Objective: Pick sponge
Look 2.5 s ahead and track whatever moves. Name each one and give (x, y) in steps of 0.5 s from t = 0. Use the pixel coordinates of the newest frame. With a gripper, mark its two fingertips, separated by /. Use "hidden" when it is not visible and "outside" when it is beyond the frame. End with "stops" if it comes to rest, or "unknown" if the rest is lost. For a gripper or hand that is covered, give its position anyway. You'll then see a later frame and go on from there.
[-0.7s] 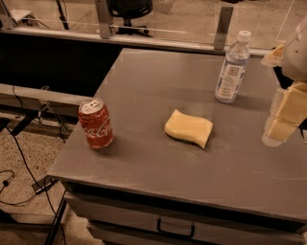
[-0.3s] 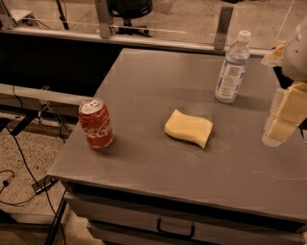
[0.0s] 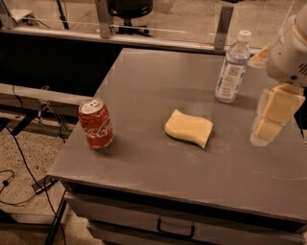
robot gripper: (259, 143)/(251, 64) (227, 148)/(217, 76) (206, 154)/(197, 89) (192, 158)/(187, 104) (187, 155)/(186, 117) (187, 149)/(187, 123)

